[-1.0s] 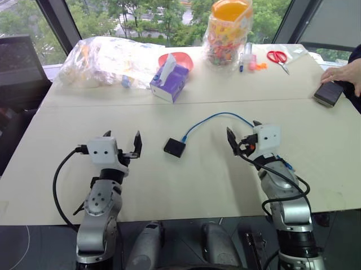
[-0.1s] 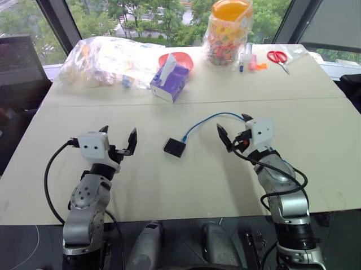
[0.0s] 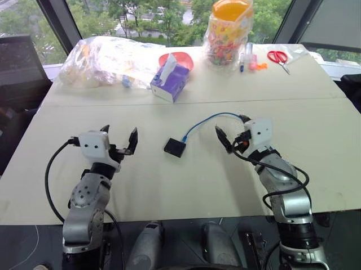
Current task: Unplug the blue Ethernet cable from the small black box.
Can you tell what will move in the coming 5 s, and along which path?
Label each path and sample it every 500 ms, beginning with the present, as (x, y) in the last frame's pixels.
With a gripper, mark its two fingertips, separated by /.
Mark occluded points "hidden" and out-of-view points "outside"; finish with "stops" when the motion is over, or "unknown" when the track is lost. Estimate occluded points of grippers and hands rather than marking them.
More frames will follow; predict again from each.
small black box: (175, 148) (175, 148) (175, 148) (173, 148) (169, 147) (165, 139) (162, 128) (159, 117) (156, 118) (157, 136) (159, 135)
blue Ethernet cable: (243, 119) (243, 119) (243, 119) (241, 119) (239, 119) (237, 118) (235, 119) (233, 120) (231, 121) (231, 125) (232, 128)
left gripper: (109, 125)/(136, 127) (122, 126)/(148, 131) (123, 129)/(149, 133) (119, 130)/(145, 133) (119, 134)/(145, 137) (129, 128)/(149, 134) (142, 120)/(154, 126) (155, 111)/(159, 119) (156, 114)/(158, 121) (155, 134)/(156, 140) (157, 134)/(159, 140)
right gripper: (215, 126)/(239, 115) (204, 125)/(211, 104) (194, 137)/(182, 116) (188, 140)/(176, 127) (183, 136)/(179, 132) (180, 127)/(178, 126) (179, 116)/(178, 117) (177, 105)/(177, 108) (177, 100)/(176, 111) (177, 120)/(179, 146) (177, 130)/(181, 150)

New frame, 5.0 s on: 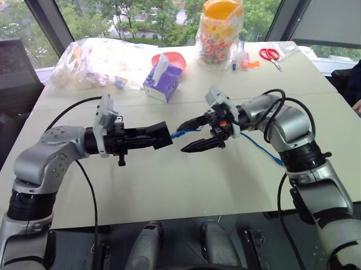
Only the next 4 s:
small black box: (159, 135) (161, 138) (161, 139) (161, 139) (160, 142) (152, 128) (171, 131) (173, 134) (173, 135)
blue Ethernet cable: (232, 128) (232, 130) (232, 130) (232, 131) (242, 126) (260, 121) (272, 116) stops
left gripper: (157, 134)/(159, 140) (159, 137)/(160, 143) (159, 138)/(160, 144) (159, 138)/(161, 144) (158, 141)/(159, 147) (153, 127)/(156, 132) (172, 130)/(174, 135) (173, 132)/(175, 137) (167, 132)/(178, 146)
right gripper: (177, 130)/(181, 150) (175, 134)/(178, 146) (175, 136)/(176, 145) (175, 138)/(176, 143) (184, 133)/(185, 137) (204, 117)/(204, 120) (215, 110)/(213, 112) (223, 89)/(206, 93) (221, 100)/(204, 103)

